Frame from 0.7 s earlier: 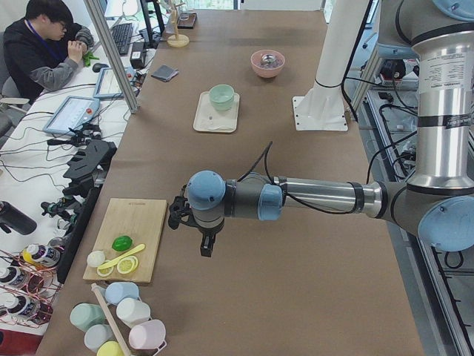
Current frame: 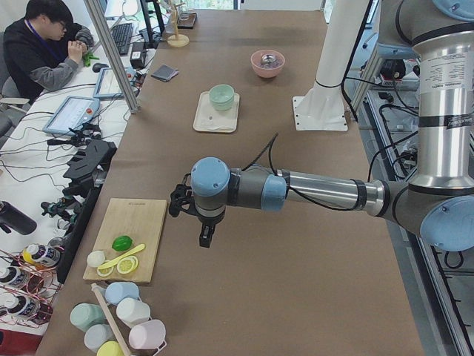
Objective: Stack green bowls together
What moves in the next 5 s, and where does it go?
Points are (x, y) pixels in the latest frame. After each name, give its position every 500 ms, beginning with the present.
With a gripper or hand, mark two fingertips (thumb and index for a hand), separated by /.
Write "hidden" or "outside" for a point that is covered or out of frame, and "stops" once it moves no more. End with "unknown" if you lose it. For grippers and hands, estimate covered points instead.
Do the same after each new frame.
human hand on the left: (70, 42)/(78, 42) (71, 42)/(78, 42) (71, 42)/(78, 42) (71, 42)/(78, 42) (71, 42)/(78, 42) (70, 42)/(78, 42) (70, 42)/(78, 42) (71, 42)/(78, 42) (77, 44)/(83, 44) (82, 47)/(88, 47) (86, 49)/(93, 51)
robot's left gripper: (208, 241)/(215, 214) (211, 245)/(217, 218) (214, 248)/(220, 221) (215, 248)/(221, 221) stops

